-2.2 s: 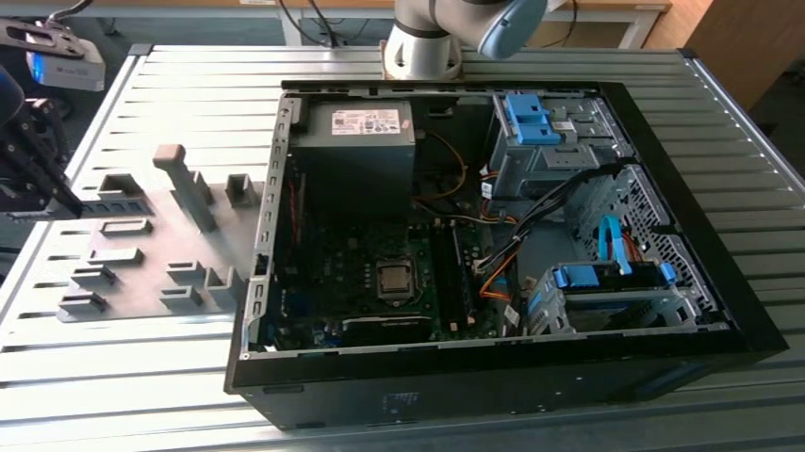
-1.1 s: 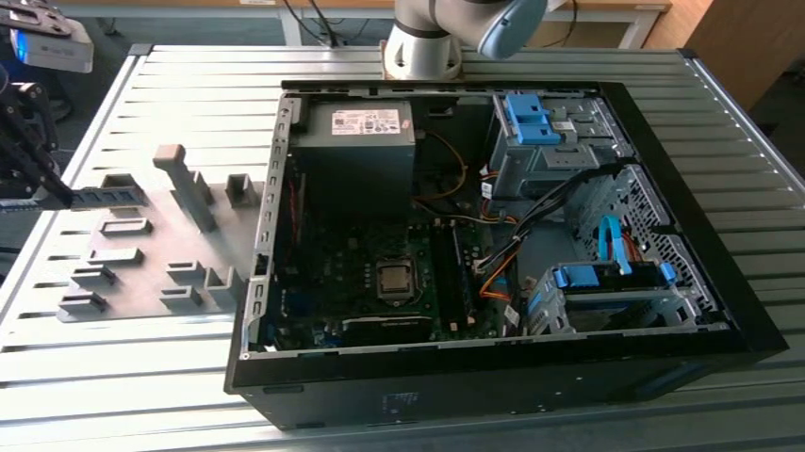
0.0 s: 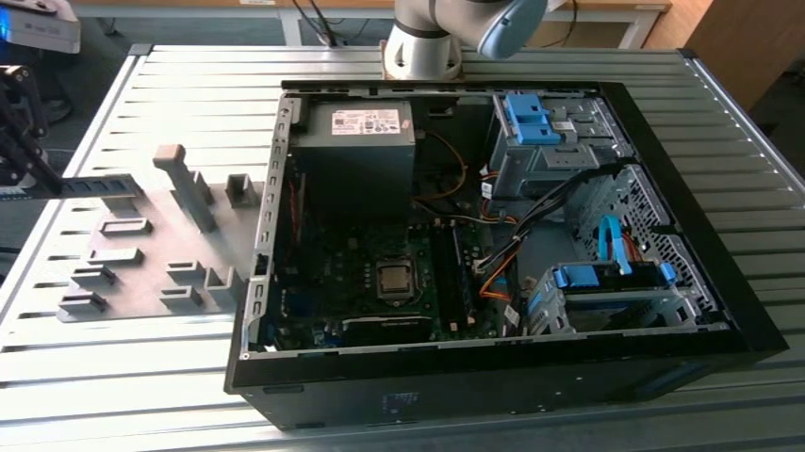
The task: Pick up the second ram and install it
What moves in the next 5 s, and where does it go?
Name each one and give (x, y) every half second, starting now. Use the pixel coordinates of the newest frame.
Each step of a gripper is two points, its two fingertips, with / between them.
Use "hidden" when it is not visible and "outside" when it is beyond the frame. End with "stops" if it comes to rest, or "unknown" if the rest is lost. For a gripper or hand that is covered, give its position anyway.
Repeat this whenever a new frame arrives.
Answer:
blue RAM stick: (63, 188) (58, 183) (52, 178) (45, 172) (41, 169) (41, 168) (43, 164) (47, 163) (52, 163) (57, 162) (61, 162)
gripper: (61, 201)/(60, 205) (57, 197)/(55, 200) (52, 192)/(50, 195) (46, 187)/(45, 190) (42, 182)/(40, 185) (41, 182)/(40, 185) (42, 182)/(40, 185) (46, 176)/(44, 179) (54, 176)/(52, 179) stops

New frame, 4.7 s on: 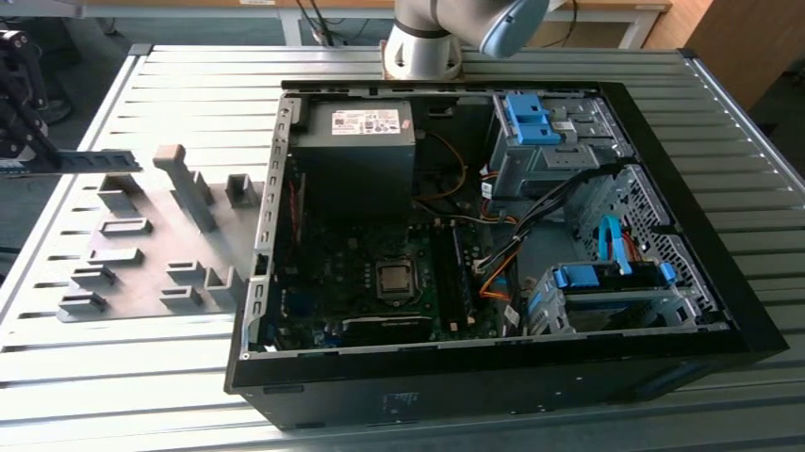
blue RAM stick: (59, 162) (63, 162) (66, 162) (70, 162) (71, 162) (74, 162) (78, 162) (82, 162) (85, 162) (88, 162) (92, 162)
gripper: (58, 175)/(57, 179) (62, 175)/(60, 179) (67, 175)/(65, 178) (70, 175)/(69, 178) (70, 175)/(69, 178) (72, 175)/(71, 178) (77, 175)/(75, 178) (81, 175)/(80, 178) (84, 175)/(83, 178) (87, 174)/(86, 178) (90, 174)/(89, 178)

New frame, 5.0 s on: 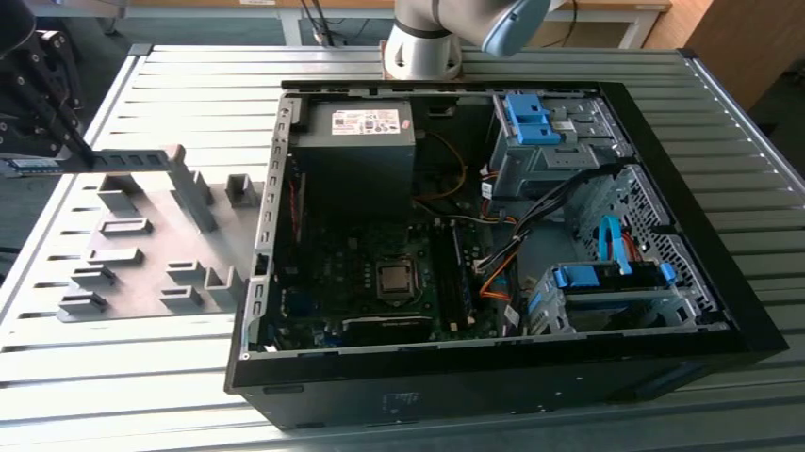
blue RAM stick: (92, 162) (95, 162) (98, 162) (102, 161) (105, 161) (110, 161) (115, 161) (119, 161) (123, 161) (128, 161) (131, 161)
gripper: (90, 174)/(89, 178) (94, 174)/(92, 178) (97, 174)/(95, 177) (100, 174)/(99, 177) (104, 174)/(103, 177) (108, 174)/(107, 177) (113, 173)/(112, 177) (118, 173)/(117, 177) (123, 173)/(122, 176) (127, 173)/(126, 176) (131, 173)/(130, 176)

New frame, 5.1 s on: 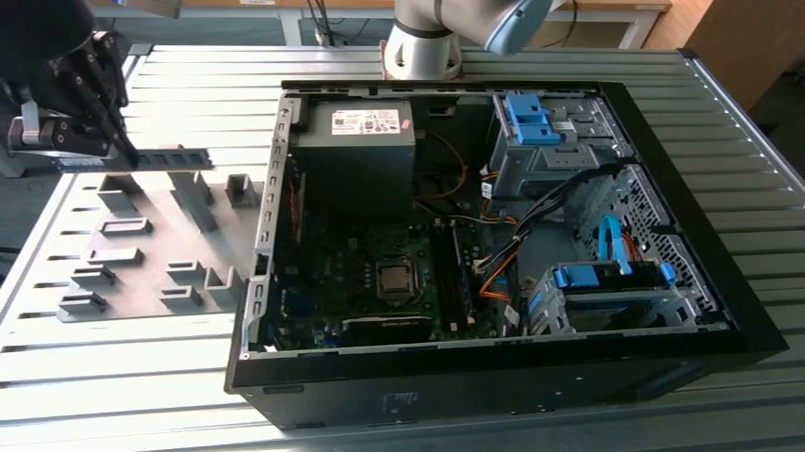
blue RAM stick: (132, 161) (137, 161) (142, 161) (147, 161) (153, 161) (159, 161) (165, 161) (172, 161) (179, 161) (186, 161) (197, 161)
gripper: (132, 173)/(131, 176) (136, 173)/(135, 176) (140, 172)/(139, 176) (145, 172)/(144, 175) (151, 172)/(150, 175) (158, 172)/(157, 175) (163, 172)/(162, 175) (167, 173)/(167, 176) (174, 173)/(173, 176) (182, 173)/(182, 176) (193, 172)/(192, 175)

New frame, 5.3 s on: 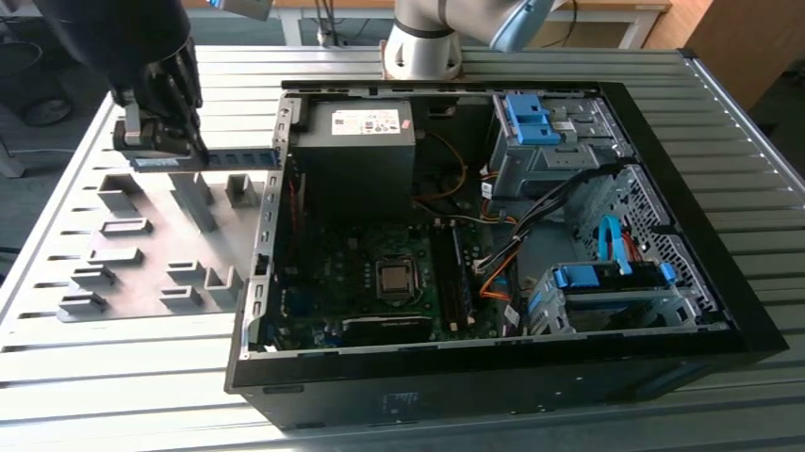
blue RAM stick: (204, 161) (215, 161) (225, 161) (234, 161) (243, 159) (253, 159) (265, 159) (277, 159) (290, 159) (303, 159) (316, 159)
gripper: (200, 172)/(199, 175) (211, 172)/(210, 175) (220, 171)/(220, 175) (229, 171)/(229, 174) (238, 171)/(238, 174) (248, 171)/(248, 174) (258, 170)/(257, 174) (270, 170)/(270, 173) (281, 170)/(281, 173) (294, 169)/(293, 173) (308, 169)/(308, 172)

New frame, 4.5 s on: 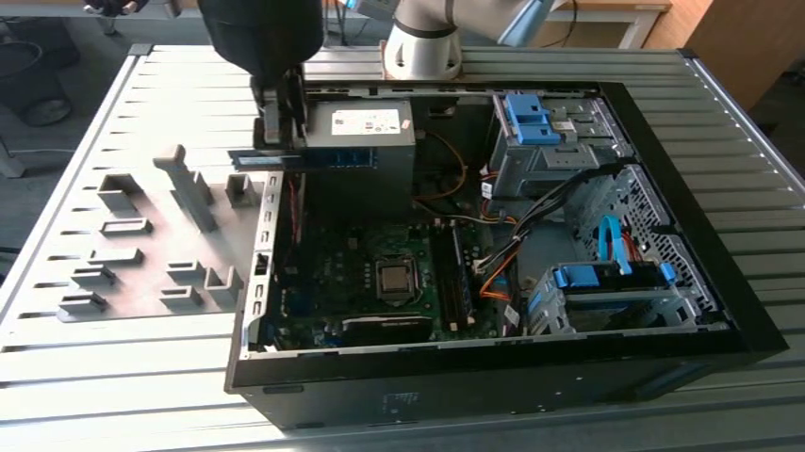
blue RAM stick: (303, 159) (316, 159) (328, 158) (341, 158) (353, 158) (365, 158) (377, 158) (389, 158) (400, 158) (411, 158) (422, 158)
gripper: (294, 169)/(293, 173) (308, 169)/(308, 172) (320, 169)/(320, 172) (332, 168)/(332, 171) (344, 168)/(344, 171) (356, 167)/(356, 171) (368, 167)/(368, 170) (379, 167)/(379, 170) (390, 167)/(391, 170) (401, 166)/(401, 169) (411, 166)/(412, 169)

